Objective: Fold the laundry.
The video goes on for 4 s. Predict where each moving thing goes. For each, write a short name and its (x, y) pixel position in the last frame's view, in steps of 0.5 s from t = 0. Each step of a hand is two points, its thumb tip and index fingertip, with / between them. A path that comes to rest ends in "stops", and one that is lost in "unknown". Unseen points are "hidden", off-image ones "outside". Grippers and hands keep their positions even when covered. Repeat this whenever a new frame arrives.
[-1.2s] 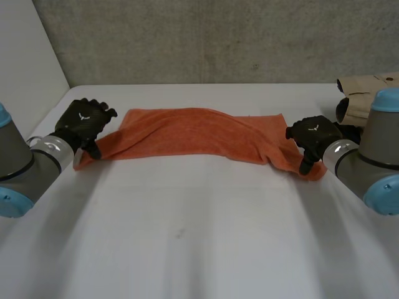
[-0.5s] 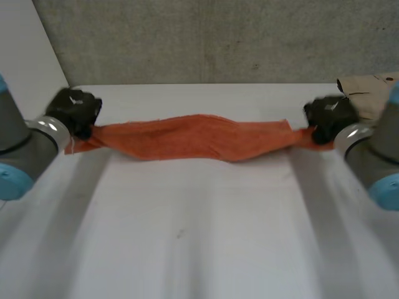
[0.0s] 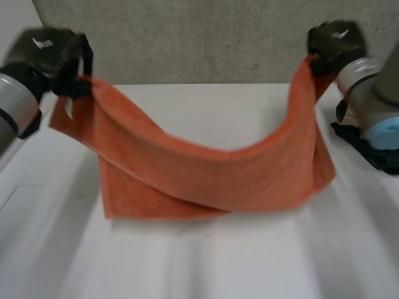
orange towel: (196, 163) (184, 153) (166, 119) (180, 134) (215, 182) (186, 16) (196, 154) stops
left black-gloved robot hand: (86, 89)/(88, 75) (100, 85)/(101, 72) outside outside (100, 144)/(102, 132) outside (88, 173)/(89, 135) (88, 211)/(110, 170) (99, 197)/(110, 174)
right black-gloved robot hand: (315, 70)/(312, 55) (299, 159)/(287, 115) (286, 201)/(275, 163) (294, 187)/(286, 160) (336, 158)/(322, 148) (342, 29)/(337, 7) (297, 188)/(286, 171) (298, 185)/(287, 169) (297, 189)/(286, 172)

